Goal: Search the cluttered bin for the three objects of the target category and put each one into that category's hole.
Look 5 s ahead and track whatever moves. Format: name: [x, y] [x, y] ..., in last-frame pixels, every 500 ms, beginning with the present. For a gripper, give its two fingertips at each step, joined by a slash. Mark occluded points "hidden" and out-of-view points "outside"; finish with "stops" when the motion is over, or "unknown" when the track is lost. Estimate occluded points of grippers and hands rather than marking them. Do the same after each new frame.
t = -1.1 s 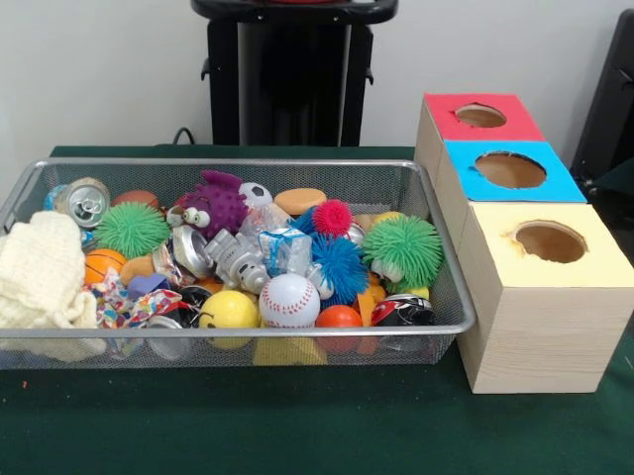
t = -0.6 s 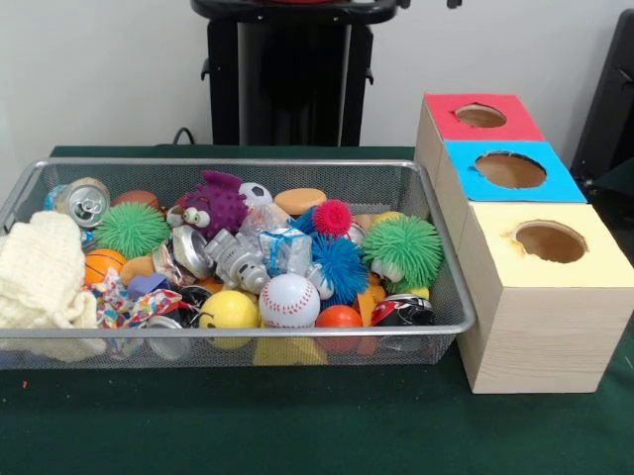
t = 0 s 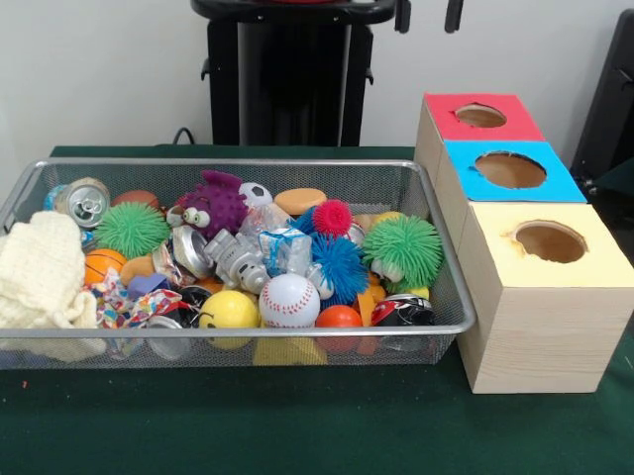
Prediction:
gripper: [441, 32]/[405, 32] [420, 51]/[384, 51] [389, 57]/[351, 57] [340, 87]/[302, 87] [281, 128]/[242, 128] [203, 170]/[164, 169] [166, 208]/[126, 206] [167, 228]/[125, 227] [170, 241]/[129, 239] [152, 247]/[113, 244] [125, 250]/[87, 245]

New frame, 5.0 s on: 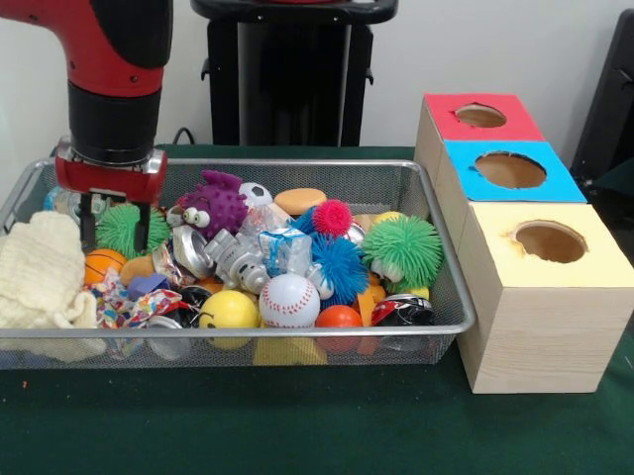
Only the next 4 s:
gripper: [126, 250]/[88, 245] [109, 263]/[70, 256] [100, 271]/[62, 263] [92, 280]/[53, 271] [92, 293]/[53, 284] [95, 292]/[56, 282] [101, 296]/[63, 286] [108, 301]/[70, 290] [113, 300]/[75, 289]

